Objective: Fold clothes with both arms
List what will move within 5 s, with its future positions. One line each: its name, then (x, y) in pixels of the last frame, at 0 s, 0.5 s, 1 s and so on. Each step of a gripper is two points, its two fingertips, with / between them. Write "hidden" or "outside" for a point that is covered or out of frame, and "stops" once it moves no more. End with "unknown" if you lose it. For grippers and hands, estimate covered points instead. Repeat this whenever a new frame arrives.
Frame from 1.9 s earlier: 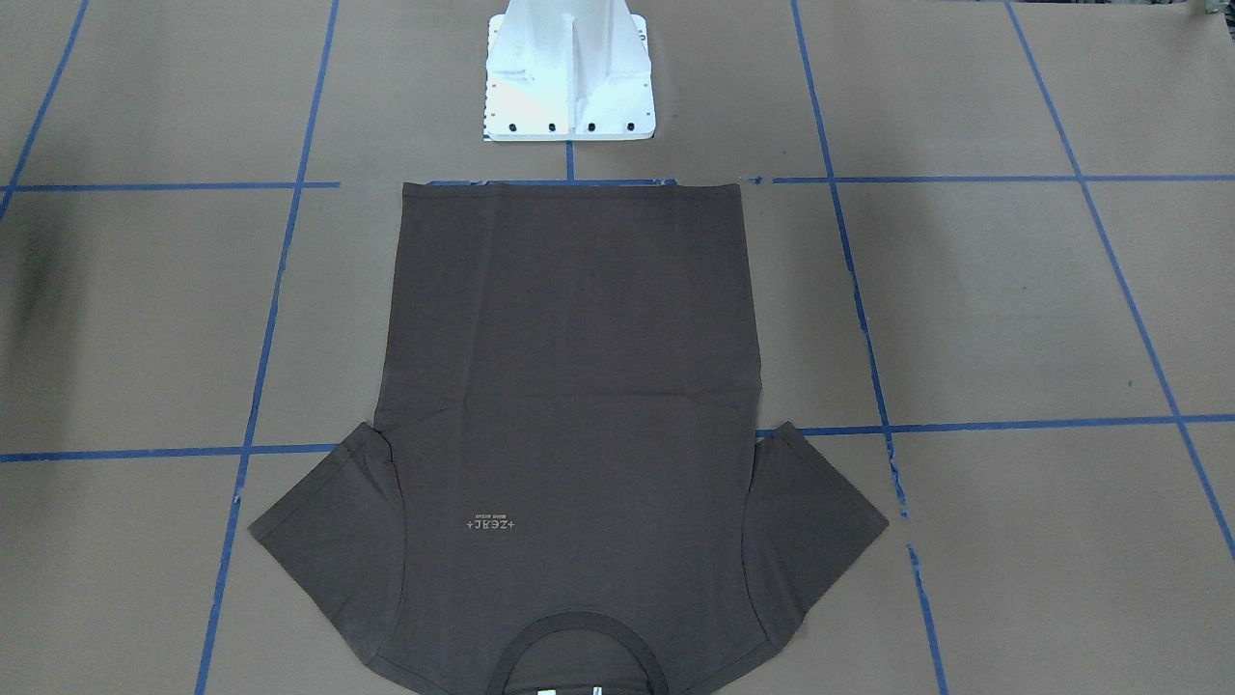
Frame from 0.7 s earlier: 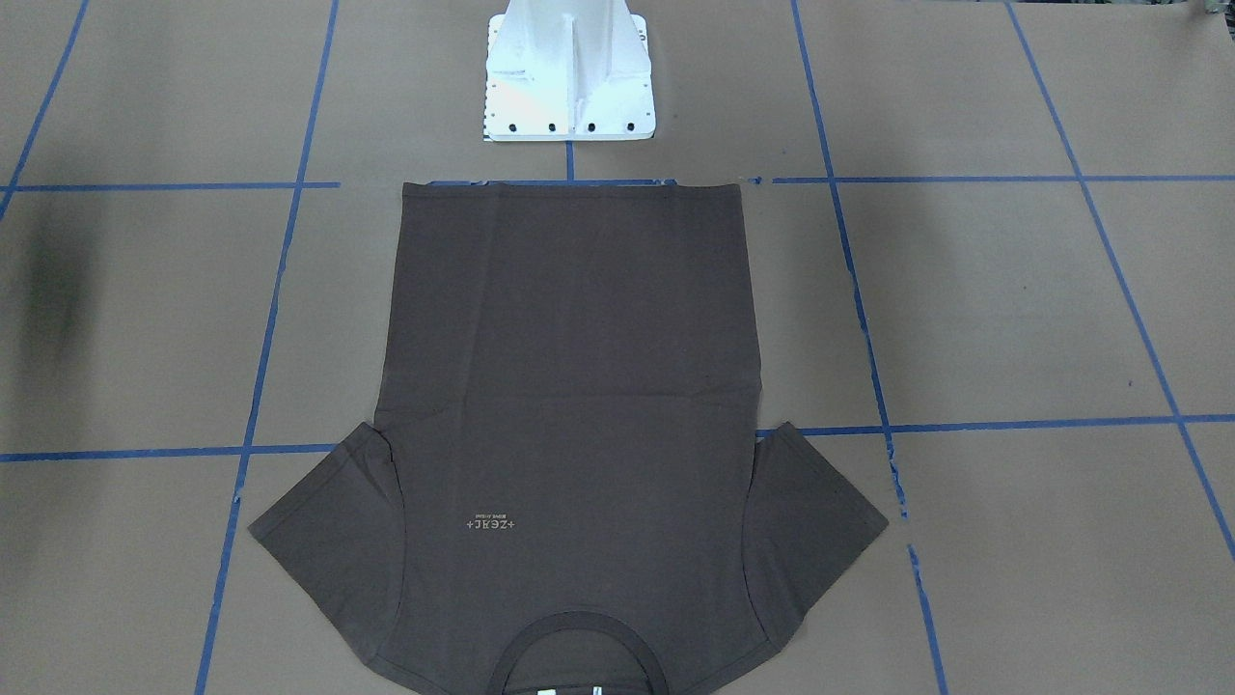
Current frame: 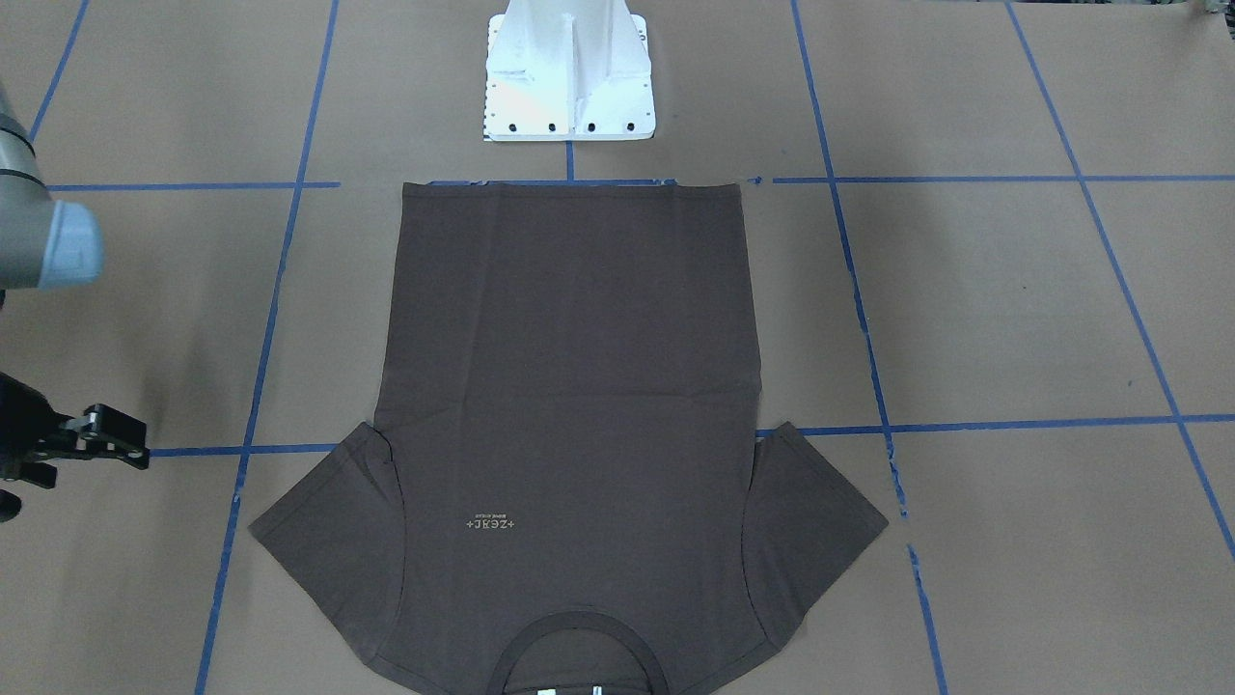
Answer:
robot's left gripper: outside outside outside outside outside outside outside/(1218, 251) (1063, 372)/(995, 354) (936, 477)/(877, 479) (911, 522)/(860, 529) (897, 523)/(851, 529)
robot's right gripper: (137, 460)/(51, 478) (246, 517)/(178, 512) (283, 530)/(225, 519) (276, 532)/(256, 527) (315, 535)/(314, 535) (457, 536)/(455, 536) (503, 543)/(480, 537) (390, 508)/(321, 492) (220, 497)/(153, 483) (203, 484)/(136, 473) (203, 481)/(135, 470)

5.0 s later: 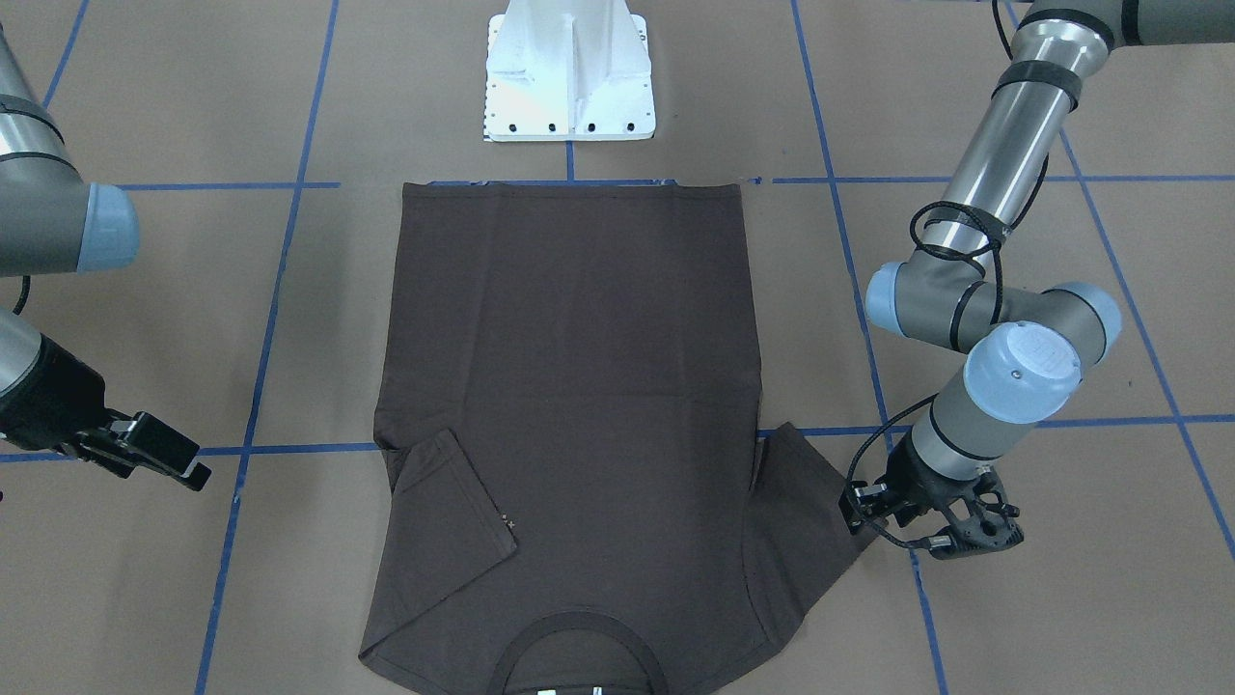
robot's left gripper: (897, 523)/(851, 529) (896, 523)/(856, 529) (890, 524)/(861, 528) (880, 524)/(864, 527) (823, 532)/(822, 532) (699, 516)/(697, 517) (634, 477)/(599, 486) (658, 362)/(616, 362) (671, 329)/(633, 326) stops
robot's right gripper: (202, 481)/(135, 470) (203, 480)/(136, 469) (203, 480)/(136, 468) (201, 480)/(135, 468) (201, 479)/(134, 468) (201, 480)/(134, 468) (288, 440)/(227, 425) (435, 291)/(385, 276) (462, 225)/(419, 206) (430, 208)/(398, 191) (420, 196)/(391, 181)

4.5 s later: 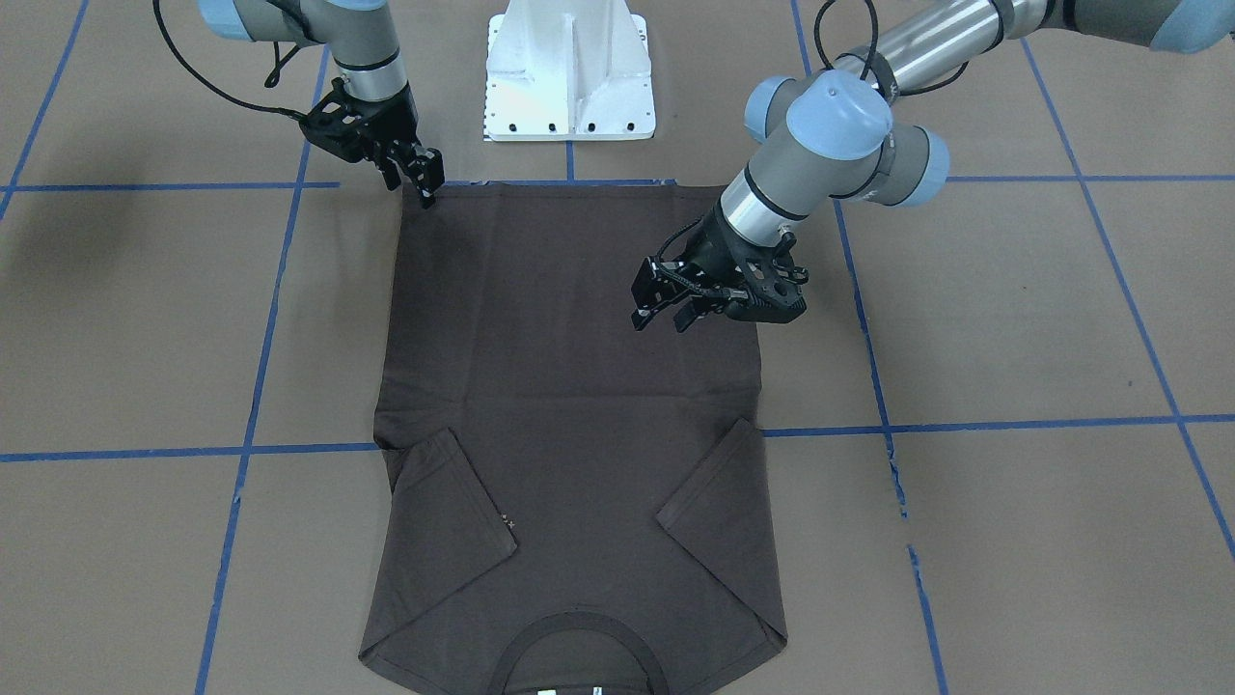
robot's left gripper: (673, 330)/(635, 328) (673, 329)/(634, 326) (679, 329)/(639, 327) (709, 303)/(669, 300) (736, 210)/(701, 211) (738, 191)/(704, 195) (741, 192)/(709, 197) (726, 196)/(722, 196) (710, 156)/(709, 156) (692, 145)/(691, 145) (720, 276)/(719, 276)
robot's right gripper: (428, 206)/(396, 190) (420, 196)/(391, 180) (413, 188)/(408, 185) (412, 188)/(412, 188) (416, 181)/(416, 181) (414, 180)/(414, 180) (413, 181)/(413, 181) (413, 181)/(413, 181) (406, 164)/(406, 164) (385, 152)/(385, 152) (389, 278)/(389, 278)

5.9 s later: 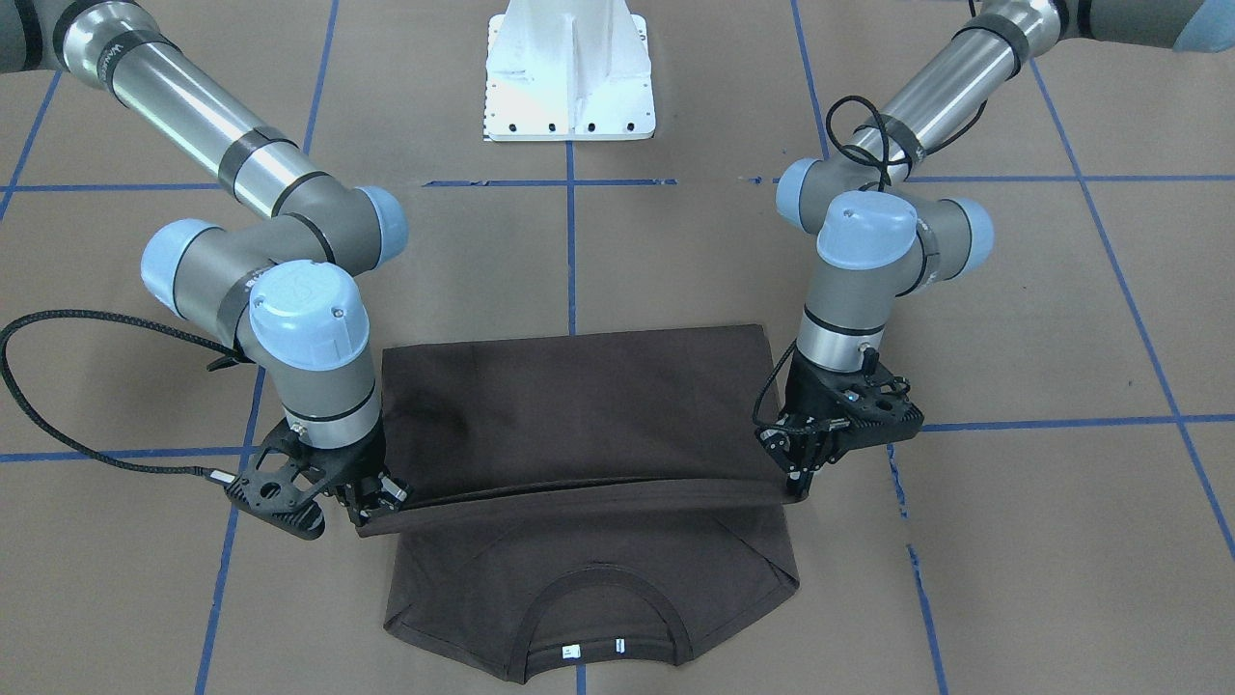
dark brown T-shirt: (585, 496) (585, 498) (586, 501) (587, 502) (587, 502) (587, 502) (587, 502) (587, 500) (539, 414) (483, 313) (479, 305)
robot's left gripper: (797, 490)/(796, 491) (805, 515)/(803, 516) (822, 514)/(796, 519) (818, 495)/(776, 499) (816, 486)/(775, 490) (818, 486)/(777, 490) (818, 486)/(778, 491) (817, 485)/(776, 490) (805, 479)/(764, 481) (759, 402)/(721, 399) (726, 282)/(691, 278)
robot's right gripper: (362, 515)/(362, 515) (368, 555)/(368, 555) (378, 565)/(369, 561) (398, 508)/(357, 489) (408, 393)/(367, 373) (413, 373)/(373, 352) (407, 386)/(384, 373) (398, 379)/(397, 378) (392, 264)/(390, 264) (409, 113)/(406, 112) (411, 159)/(364, 146)

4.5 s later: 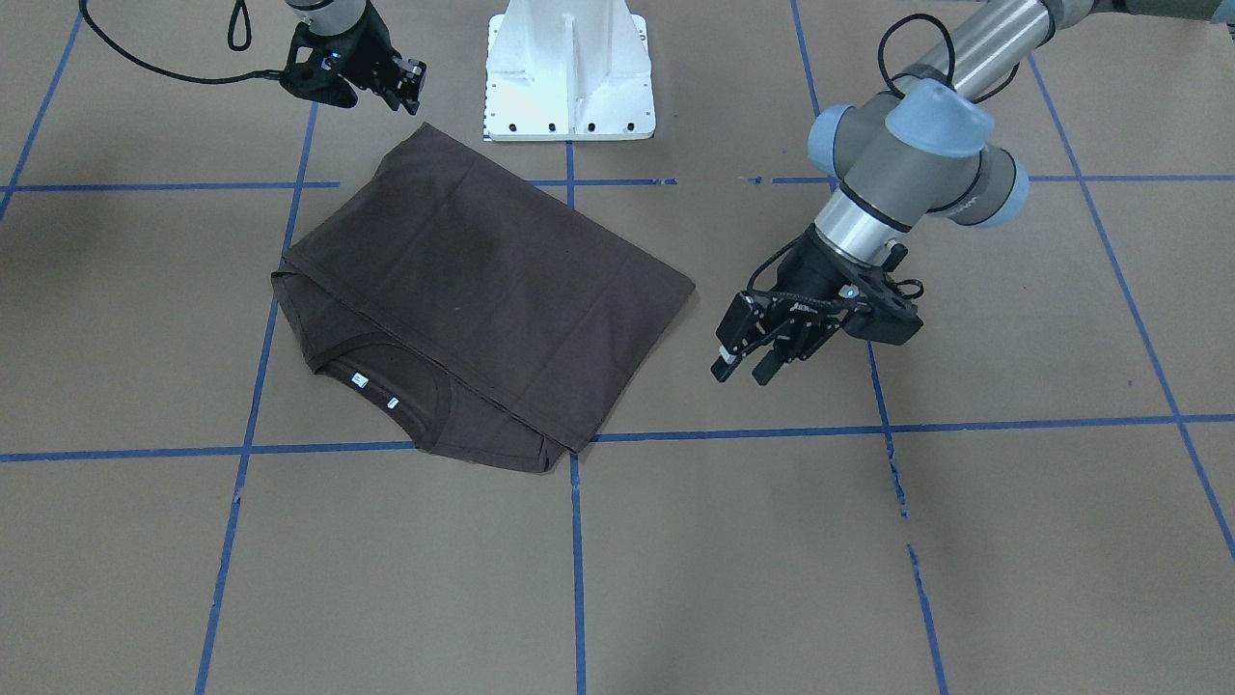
dark brown T-shirt: (479, 305) (479, 305) (479, 305) (479, 305) (480, 306) (480, 307) (512, 319) (540, 353) (563, 396) (575, 419) (575, 419)
robot's left gripper: (756, 391)/(718, 387) (722, 276)/(686, 274) (689, 250)/(653, 257) (681, 255)/(647, 264) (681, 276)/(650, 284) (680, 294)/(671, 296) (697, 318)/(696, 318) (729, 460)/(728, 460) (726, 566)/(720, 568) (729, 525)/(688, 533) (730, 515)/(689, 523)
robot's right gripper: (412, 113)/(404, 111) (408, 168)/(359, 154) (364, 285)/(308, 265) (354, 302)/(298, 281) (353, 305)/(297, 283) (354, 307)/(296, 286) (359, 312)/(302, 292) (376, 316)/(319, 301) (445, 324)/(390, 308) (518, 274)/(471, 254) (512, 260)/(478, 242)

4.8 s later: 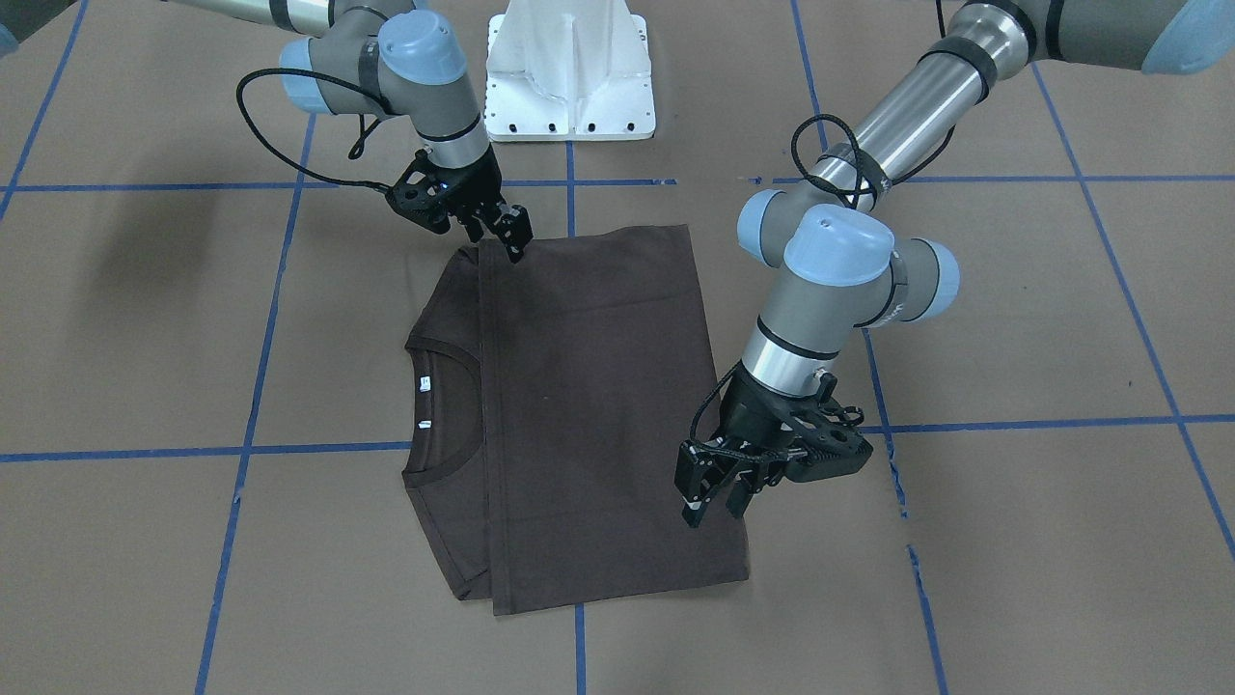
dark brown T-shirt: (575, 419) (575, 419) (575, 419) (575, 418) (575, 417) (573, 414) (571, 411) (571, 411) (571, 411) (570, 404) (566, 389)
robot's left gripper: (731, 517)/(690, 525) (729, 514)/(689, 522) (728, 513)/(688, 521) (731, 513)/(691, 521) (723, 483)/(683, 490) (699, 319)/(664, 322) (682, 231)/(652, 236) (681, 221)/(652, 227) (682, 225)/(655, 231) (675, 227)/(655, 232) (658, 205)/(657, 205)
robot's right gripper: (517, 260)/(478, 240) (506, 261)/(476, 245) (490, 259)/(465, 245) (480, 252)/(480, 252) (483, 247)/(483, 247) (474, 232)/(474, 232) (472, 230)/(472, 230) (472, 230)/(471, 230) (471, 230)/(471, 230) (470, 231)/(470, 231) (466, 218)/(465, 218)

